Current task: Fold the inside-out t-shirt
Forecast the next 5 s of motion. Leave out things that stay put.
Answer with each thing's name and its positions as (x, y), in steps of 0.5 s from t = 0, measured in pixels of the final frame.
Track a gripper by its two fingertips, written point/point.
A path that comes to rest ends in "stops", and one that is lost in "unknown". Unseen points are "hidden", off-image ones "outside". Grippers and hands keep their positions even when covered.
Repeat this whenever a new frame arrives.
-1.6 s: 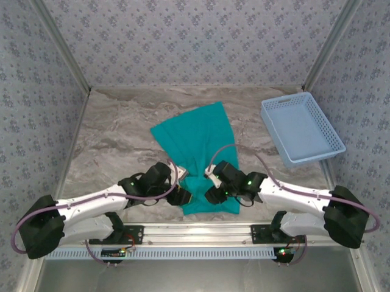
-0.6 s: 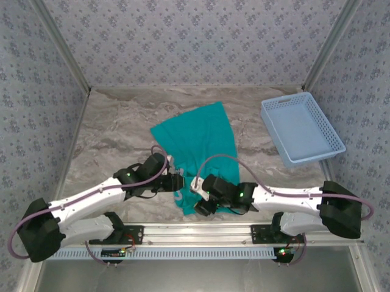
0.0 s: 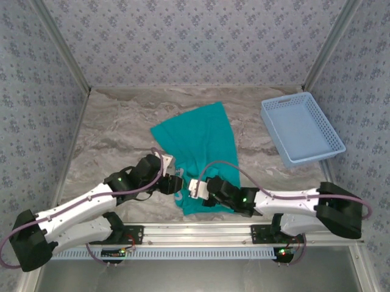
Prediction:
robot's left gripper: (173, 180)/(182, 183) (185, 178)/(193, 186) (198, 173)/(205, 183) (201, 180)/(207, 193) (200, 188)/(201, 188) (195, 187)/(196, 188) (195, 193)/(195, 193) (196, 193)/(196, 194) (190, 187)/(191, 189) (188, 177)/(193, 186) (198, 184)/(200, 188)
robot's right gripper: (196, 187)/(196, 187) (204, 182)/(204, 182) (206, 184)/(206, 183) (208, 183)/(208, 182) (209, 182)/(209, 182) (207, 188)/(210, 177) (203, 197)/(206, 183) (203, 187)/(204, 184) (207, 185)/(207, 185) (207, 172)/(208, 172) (209, 170)/(209, 170)

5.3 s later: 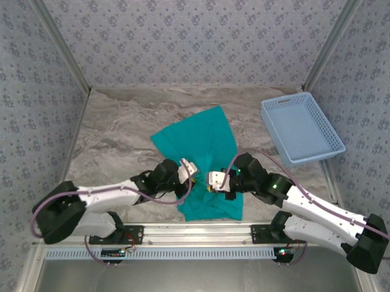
robot's left gripper: (194, 180)/(195, 181) (189, 164)/(195, 173) (184, 168)/(187, 174) (198, 175)/(202, 190) (207, 189)/(206, 204) (209, 197)/(208, 209) (201, 208)/(201, 217) (185, 167)/(195, 183) (188, 158)/(195, 160) (187, 160)/(197, 163) (160, 174)/(171, 169)
robot's right gripper: (207, 187)/(207, 186) (200, 182)/(200, 182) (200, 158)/(200, 157) (198, 160)/(198, 160) (198, 160)/(198, 160) (201, 157)/(201, 156) (206, 150)/(206, 150) (204, 154)/(204, 153) (201, 156)/(201, 155) (203, 158)/(203, 157) (188, 184)/(188, 182)

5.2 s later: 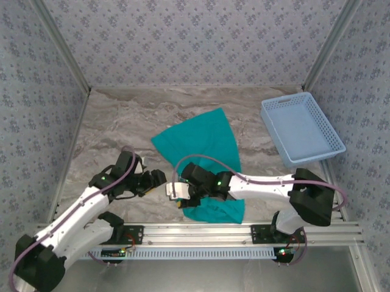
teal t-shirt: (205, 164) (205, 164) (205, 166) (205, 168) (205, 169) (207, 169) (210, 169) (209, 171) (209, 172) (210, 174) (206, 131)
robot's left gripper: (155, 188)/(166, 181) (165, 196)/(177, 190) (179, 192)/(190, 191) (187, 197)/(188, 197) (194, 207)/(194, 208) (175, 189)/(175, 189) (184, 206)/(184, 206) (184, 204)/(184, 204) (184, 204)/(184, 204) (173, 185)/(173, 185) (145, 106)/(145, 106)
robot's right gripper: (178, 202)/(177, 191) (196, 156)/(209, 134) (211, 136)/(230, 133) (208, 135)/(223, 135) (199, 137)/(212, 137) (214, 132)/(220, 133) (224, 123)/(234, 127) (194, 135)/(203, 136) (193, 142)/(199, 142) (201, 129)/(201, 129) (238, 74)/(239, 74)

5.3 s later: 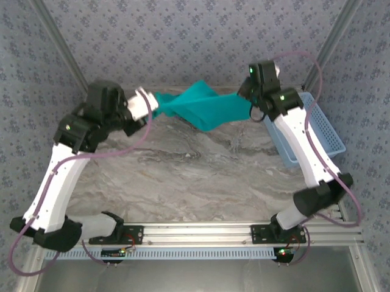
teal t-shirt: (204, 106) (196, 155) (196, 154) (193, 154) (192, 154) (192, 155) (192, 155) (194, 129) (200, 118) (207, 134) (203, 120)
robot's left gripper: (145, 110)/(145, 111) (157, 181)/(157, 181) (154, 180)/(154, 180) (148, 177)/(148, 177) (147, 178)/(147, 178) (144, 172)/(145, 172) (145, 171)/(145, 171) (140, 150)/(140, 150) (120, 97)/(121, 97) (121, 98)/(121, 98) (129, 68)/(129, 68)
robot's right gripper: (250, 89)/(250, 89) (242, 154)/(255, 160) (234, 159)/(247, 162) (233, 166)/(242, 168) (227, 167)/(237, 169) (232, 175)/(237, 176) (231, 180)/(239, 180) (232, 153)/(233, 153) (265, 91)/(265, 91) (272, 86)/(272, 87) (263, 61)/(263, 61)

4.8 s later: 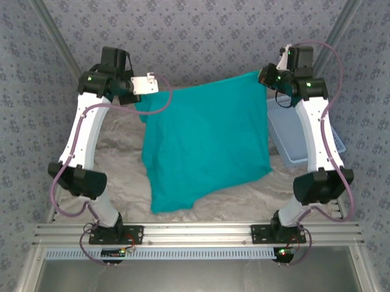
teal t-shirt: (206, 138) (198, 93) (195, 106) (193, 133) (191, 161) (190, 166) (190, 166) (190, 166) (188, 164) (185, 160) (184, 159)
robot's left gripper: (137, 90)/(137, 90) (126, 69)/(127, 69) (120, 91)/(120, 91) (146, 100)/(145, 101) (142, 83)/(154, 98) (130, 134)/(141, 128) (139, 138)/(144, 136) (145, 136)/(145, 136) (137, 121)/(137, 121) (131, 105)/(137, 108) (129, 125)/(131, 125)
robot's right gripper: (262, 75)/(263, 75) (262, 62)/(263, 62) (273, 84)/(274, 84) (243, 100)/(243, 100) (232, 112)/(240, 116) (220, 144)/(229, 146) (220, 152)/(229, 153) (222, 156)/(230, 156) (230, 162)/(236, 162) (232, 157)/(238, 157) (219, 168)/(225, 167)

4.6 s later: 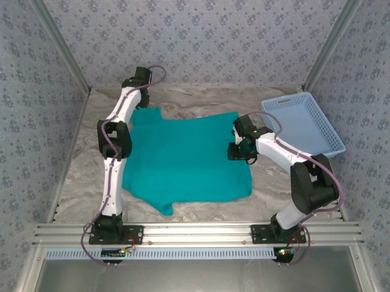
robot's left gripper: (132, 102)/(138, 104) (131, 126)/(132, 125) (128, 120)/(128, 120) (126, 115)/(127, 115) (134, 123)/(136, 121) (128, 120)/(128, 120) (136, 115)/(141, 116) (126, 142)/(132, 140) (128, 135)/(132, 134) (124, 128)/(132, 125) (131, 164)/(138, 161)
robot's right gripper: (231, 157)/(237, 157) (219, 170)/(226, 169) (225, 175)/(231, 174) (227, 174)/(234, 173) (227, 172)/(235, 171) (229, 172)/(236, 171) (232, 172)/(238, 171) (231, 170)/(237, 170) (229, 171)/(235, 171) (191, 186)/(197, 176) (166, 209)/(167, 196)

